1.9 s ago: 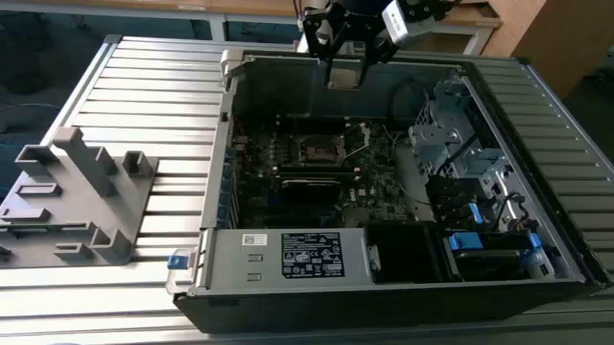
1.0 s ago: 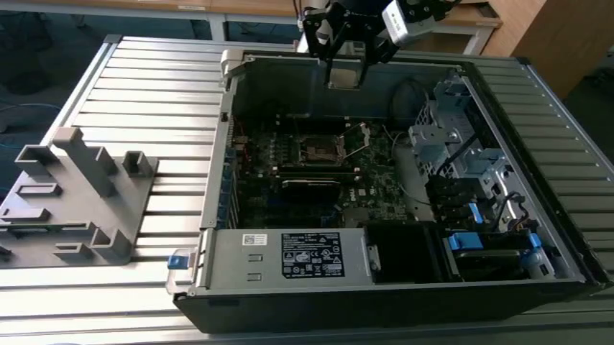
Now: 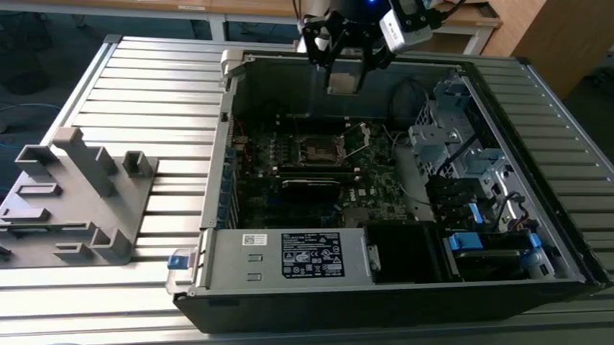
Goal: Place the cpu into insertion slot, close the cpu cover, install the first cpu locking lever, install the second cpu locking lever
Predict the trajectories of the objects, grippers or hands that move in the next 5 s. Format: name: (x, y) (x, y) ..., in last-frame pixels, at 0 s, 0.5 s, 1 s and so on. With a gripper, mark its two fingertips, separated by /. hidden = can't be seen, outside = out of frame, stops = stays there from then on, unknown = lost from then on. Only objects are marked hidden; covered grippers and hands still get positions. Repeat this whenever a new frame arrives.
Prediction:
square silver CPU: (342, 83) (342, 85) (342, 86) (341, 87) (341, 89) (340, 90) (340, 92) (339, 93) (338, 96) (336, 100) (334, 104)
gripper: (355, 91)/(328, 90) (354, 94)/(327, 94) (354, 95)/(327, 94) (354, 95)/(327, 94) (353, 96)/(326, 96) (353, 96)/(326, 96) (353, 96)/(326, 96) (353, 98)/(326, 97) (352, 102)/(326, 102) (349, 105)/(323, 105) (348, 109)/(322, 109)

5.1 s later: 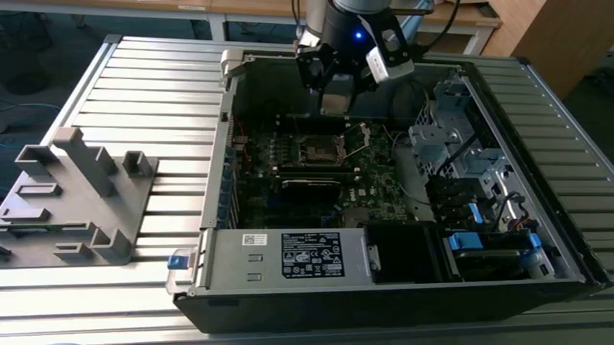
square silver CPU: (334, 104) (333, 109) (333, 112) (332, 115) (332, 118) (331, 121) stops
gripper: (348, 109)/(322, 109) (347, 113)/(322, 113) (346, 116)/(321, 116) (345, 119)/(321, 119) (345, 120)/(321, 121) (344, 124)/(320, 124) stops

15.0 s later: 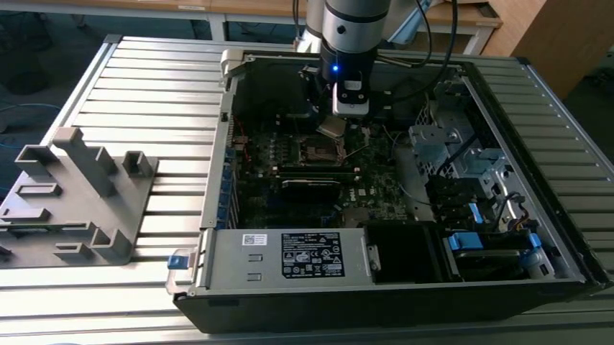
gripper: (347, 134)/(326, 125) (347, 135)/(326, 126) (347, 135)/(326, 126) (347, 136)/(326, 126) (347, 138)/(327, 127) (347, 139)/(328, 127) (347, 141)/(330, 128) (347, 143)/(331, 128) stops

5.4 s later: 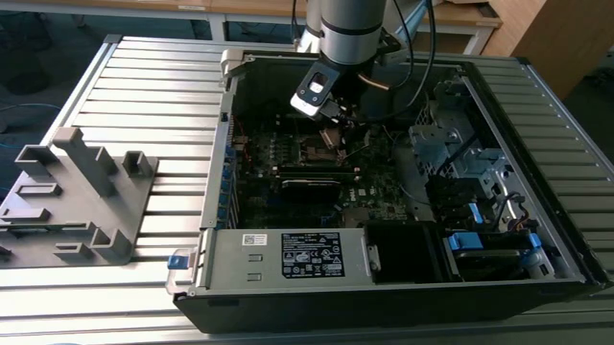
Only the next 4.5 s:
gripper: (345, 148)/(335, 131) (345, 148)/(335, 131) (345, 149)/(336, 131) (344, 150)/(337, 132) (341, 151)/(335, 133) (338, 150)/(333, 133) (338, 152)/(334, 134) stops

